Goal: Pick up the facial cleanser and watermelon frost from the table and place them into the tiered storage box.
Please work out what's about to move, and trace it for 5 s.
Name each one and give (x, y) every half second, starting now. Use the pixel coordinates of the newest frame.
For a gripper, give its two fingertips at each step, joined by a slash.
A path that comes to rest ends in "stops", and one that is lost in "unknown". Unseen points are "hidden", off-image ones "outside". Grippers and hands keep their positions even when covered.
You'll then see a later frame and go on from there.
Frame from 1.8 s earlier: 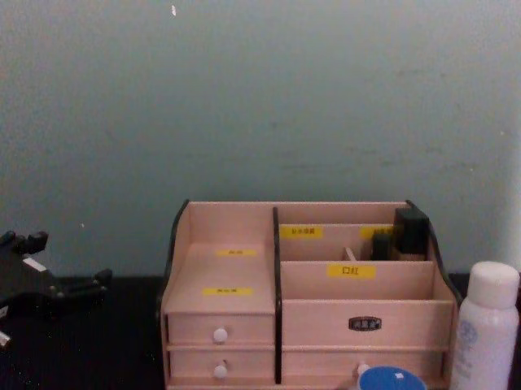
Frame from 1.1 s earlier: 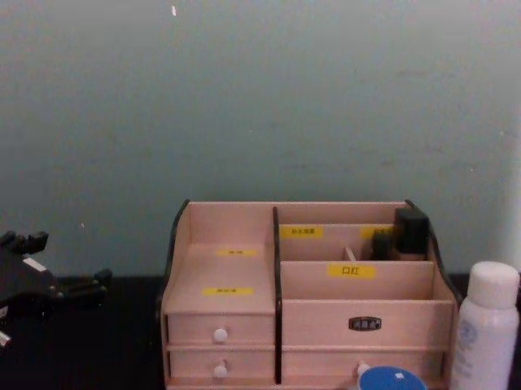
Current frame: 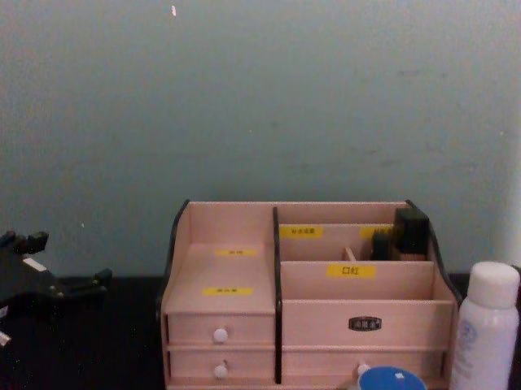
robot's right gripper: (517, 274)/outside outside outside (512, 334)/outside (480, 353)/outside (468, 351)/outside (463, 346)/(518, 316) (462, 347)/(517, 318) (464, 346)/(513, 320) (472, 340)/(505, 323) (472, 340)/(505, 323)

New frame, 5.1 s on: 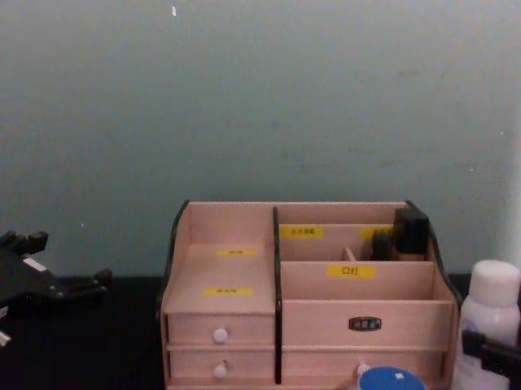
white spray bottle: (487, 344) (487, 323) (481, 283) (445, 264) (416, 250) (391, 236) (377, 216) (370, 190) (359, 184) (348, 178) (338, 180)
robot's right gripper: (472, 339)/(505, 321) (476, 318)/(508, 301) (475, 270)/(505, 254) (431, 253)/(458, 235) (395, 245)/(420, 227) (374, 226)/(398, 210) (365, 208)/(390, 195) (356, 179)/(381, 168) (341, 173)/(366, 161) (334, 168)/(359, 158) (325, 170)/(349, 160)

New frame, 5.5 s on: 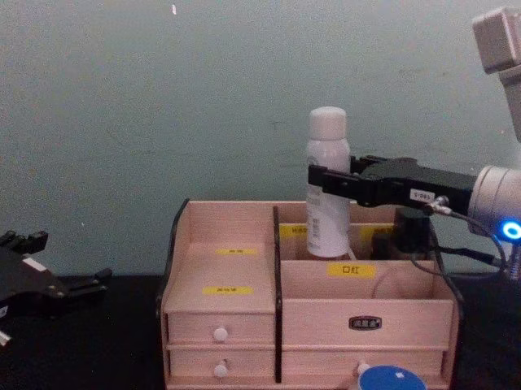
white spray bottle: (328, 183) (322, 184) (316, 192) (315, 198) (314, 205) (314, 218) (314, 232) (314, 238) stops
robot's right gripper: (314, 173)/(339, 163) (308, 175)/(333, 165) (302, 183)/(327, 173) (300, 195)/(325, 185) (300, 196)/(326, 186) (297, 197)/(329, 184) (293, 200)/(335, 183) (293, 200)/(335, 183) (300, 191)/(343, 173) (337, 199)/(383, 175) (369, 237)/(413, 209)

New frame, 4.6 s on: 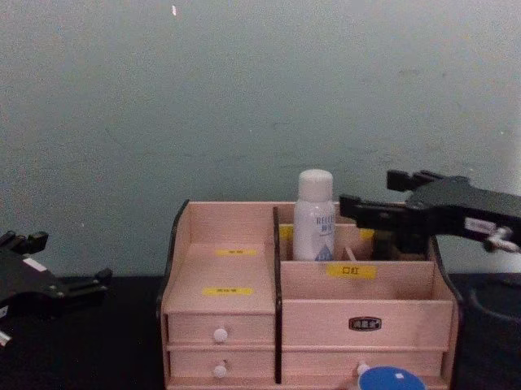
robot's right gripper: (346, 205)/(392, 179) (371, 251)/(414, 221) (376, 327)/(417, 286) (375, 369)/(415, 323) outside/(415, 346) outside/(414, 358) outside/(412, 365) outside/(411, 372) stops

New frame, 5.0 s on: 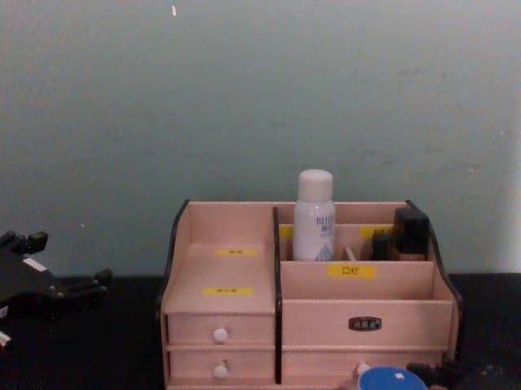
clear jar with blue lid: (388, 388) (388, 388) (386, 388) (386, 388) (386, 388) (385, 388) (381, 385) (373, 369) (363, 352) (335, 334) (303, 313)
robot's right gripper: outside/(412, 373) outside/(412, 373) outside/(406, 378) outside/(406, 379) outside/(406, 379) outside/(405, 375) outside/(401, 360) (367, 373)/(391, 336) (358, 354)/(381, 316) (329, 334)/(352, 296) (295, 313)/(318, 276)

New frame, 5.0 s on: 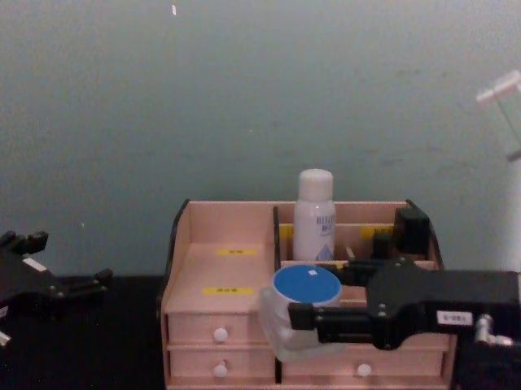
clear jar with blue lid: (303, 313) (275, 294) (255, 278) (239, 266) (231, 259) (228, 254) (228, 253) (227, 256) (228, 257) (227, 259) (225, 262)
robot's right gripper: (295, 313)/(318, 276) (266, 292)/(290, 258) (245, 277)/(269, 245) (227, 259)/(253, 231) (212, 254)/(240, 229) (212, 246)/(241, 224) (213, 246)/(242, 226) (211, 250)/(239, 232) (214, 249)/(243, 232) (214, 250)/(243, 232) (210, 253)/(248, 230)

